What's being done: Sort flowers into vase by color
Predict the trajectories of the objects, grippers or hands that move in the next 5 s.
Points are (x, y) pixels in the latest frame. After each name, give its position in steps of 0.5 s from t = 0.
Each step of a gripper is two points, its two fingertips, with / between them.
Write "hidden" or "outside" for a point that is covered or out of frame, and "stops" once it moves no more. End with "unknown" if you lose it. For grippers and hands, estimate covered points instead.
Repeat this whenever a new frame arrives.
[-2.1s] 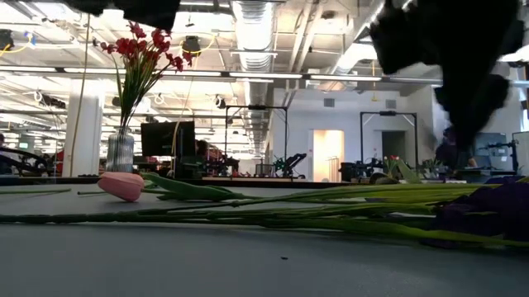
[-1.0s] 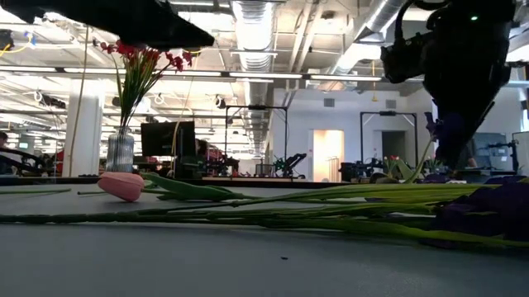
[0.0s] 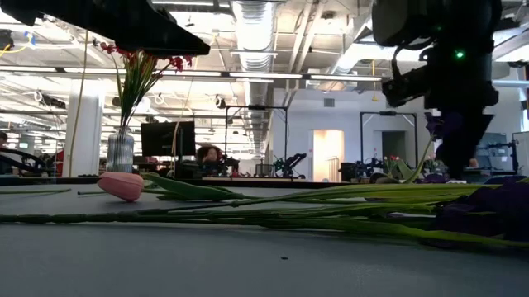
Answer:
pink tulip: (188, 190) (188, 190) (188, 190) (188, 190) (198, 181) (215, 175) (219, 188) (224, 188) (230, 188) (258, 124) (282, 42)
robot's left gripper: (208, 49)/(202, 45) (206, 53)/(199, 49) (196, 51)/(188, 48) (195, 54)/(187, 50) (194, 55)/(186, 52) (194, 55)/(186, 52) (195, 55)/(186, 51) (194, 55)/(186, 52) (195, 55)/(186, 52) (191, 42)/(178, 36) outside
robot's right gripper: (457, 174)/(459, 167) (468, 149)/(469, 150) (282, 130)/(289, 139) (256, 193)/(262, 189) (289, 206)/(289, 206) (293, 154)/(293, 154) (296, 182)/(300, 180) (296, 210)/(301, 205) (309, 213)/(309, 213) (309, 127)/(309, 127) (291, 25)/(291, 25)

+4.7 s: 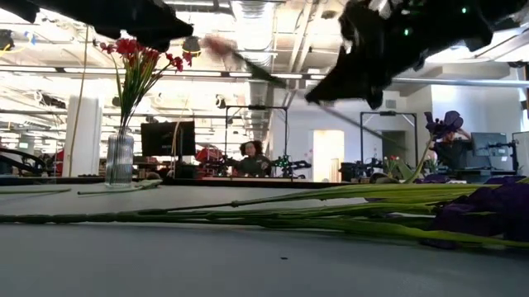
pink tulip: (274, 81) (288, 17) (274, 14) (260, 10) (257, 10) (255, 10) (233, 7) (158, 7) (151, 22) (139, 22) (137, 36)
robot's left gripper: (191, 28)/(176, 20) outside (245, 6)/outside outside outside outside outside outside (157, 35)/(157, 35) (138, 42)/(138, 42) (137, 55)/(137, 55)
robot's right gripper: (307, 95)/(307, 95) (282, 7)/(282, 7) outside outside (252, 1)/(252, 1) outside/(252, 4) outside/(255, 16) (273, 21)/(272, 46) (274, 42)/(274, 62) (277, 61)/(277, 77) (277, 62)/(277, 77)

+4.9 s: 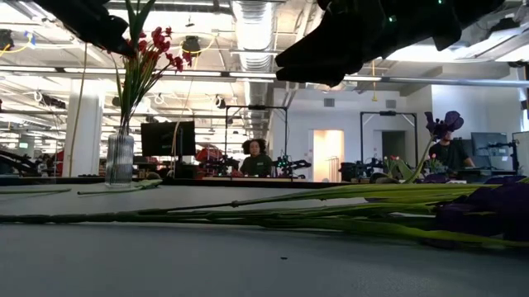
pink tulip: (136, 37) (137, 34) (135, 35) (131, 44) (130, 50) (129, 51) (129, 52) (130, 53) (133, 53) (154, 51) (187, 48)
ribbed glass vase: (120, 158) (120, 158) (120, 158) (120, 158) (124, 158) (133, 159) (135, 160) (128, 170) (126, 176) stops
red flower bunch: (139, 78) (139, 78) (139, 77) (139, 78) (154, 87) (180, 98) (167, 98) (89, 141) (53, 167) stops
robot's left gripper: (135, 56)/(135, 56) (138, 50)/(138, 50) (135, 48)/(135, 48) (131, 61)/(131, 61) (129, 70)/(129, 70) (129, 73)/(129, 73) (129, 73)/(129, 73) (129, 73)/(129, 73) (129, 73)/(129, 73) (142, 68)/(142, 68) (186, 51)/(186, 51)
robot's right gripper: (277, 62)/(277, 77) (277, 63)/(277, 77) (277, 70)/(278, 83) (278, 74)/(279, 86) (278, 74)/(279, 86) (277, 75)/(279, 87) (277, 75)/(279, 87) (277, 74)/(279, 87) (277, 75)/(279, 87) (275, 69)/(277, 82) (259, 29)/(261, 47)

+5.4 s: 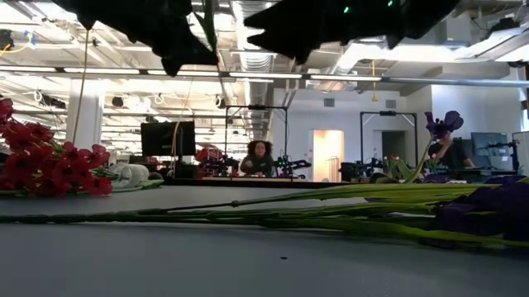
pink tulip: (214, 46) (216, 46) (216, 44) (216, 42) (219, 37) (220, 35) (243, 10) (293, 8) (312, 4) stops
robot's left gripper: (218, 60)/(218, 60) (216, 61)/(216, 61) (218, 58)/(218, 58) (219, 56)/(219, 56) (221, 49)/(221, 49) (215, 52)/(213, 46) (166, 65)/(160, 60) (127, 113)/(135, 117) (120, 146)/(134, 146) (121, 164)/(136, 166) (118, 174)/(133, 177)
robot's right gripper: (243, 25)/(246, 43) (220, 43)/(228, 57) (215, 59)/(224, 71) (218, 69)/(224, 77) (220, 73)/(220, 74) (224, 73)/(224, 73) (244, 37)/(244, 38) outside/(283, 0) outside stops

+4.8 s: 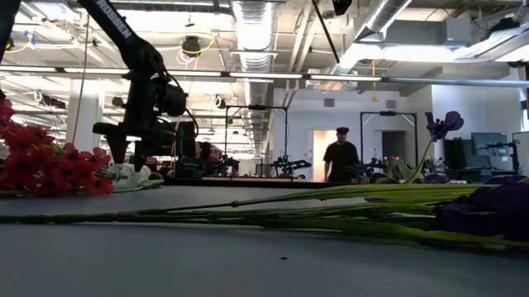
pink tulip: (314, 4) (318, 4) (319, 4) (320, 4) (321, 4) (322, 4) (322, 4) stops
robot's left gripper: (118, 173)/(133, 176) (117, 174)/(132, 177) (129, 142)/(144, 143) (138, 131)/(131, 130) (126, 137)/(104, 132) (135, 148)/(113, 144) (136, 152)/(106, 150) (133, 160)/(99, 151) (139, 173)/(106, 166) (146, 183)/(114, 177) (143, 182)/(121, 178)

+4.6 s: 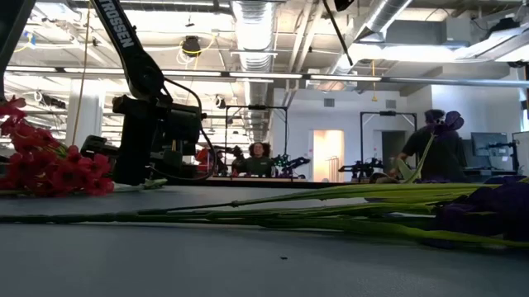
pink tulip: (326, 4) (326, 4) (326, 4) (326, 4) (325, 3) (337, 3) (303, 4) (282, 4) (290, 4) stops
ribbed glass vase: (129, 176) (133, 173) (136, 170) (151, 155) (169, 126) (191, 102) (205, 131) (226, 147) (215, 159) stops
red flower bunch: (57, 164) (64, 160) (71, 157) (132, 103) (166, 29) (184, 8) (208, 33) (228, 45) (227, 63) (226, 61) (223, 60)
green flower stem with dark bud: (135, 186) (141, 186) (147, 186) (162, 186) stops
robot's left gripper: (146, 183)/(114, 177) (143, 183)/(122, 178) (152, 171)/(129, 171) (163, 146)/(140, 153) (181, 110)/(166, 116) (196, 93)/(198, 82) (206, 108)/(210, 83) (231, 133)/(235, 124) (218, 150)/(224, 144) stops

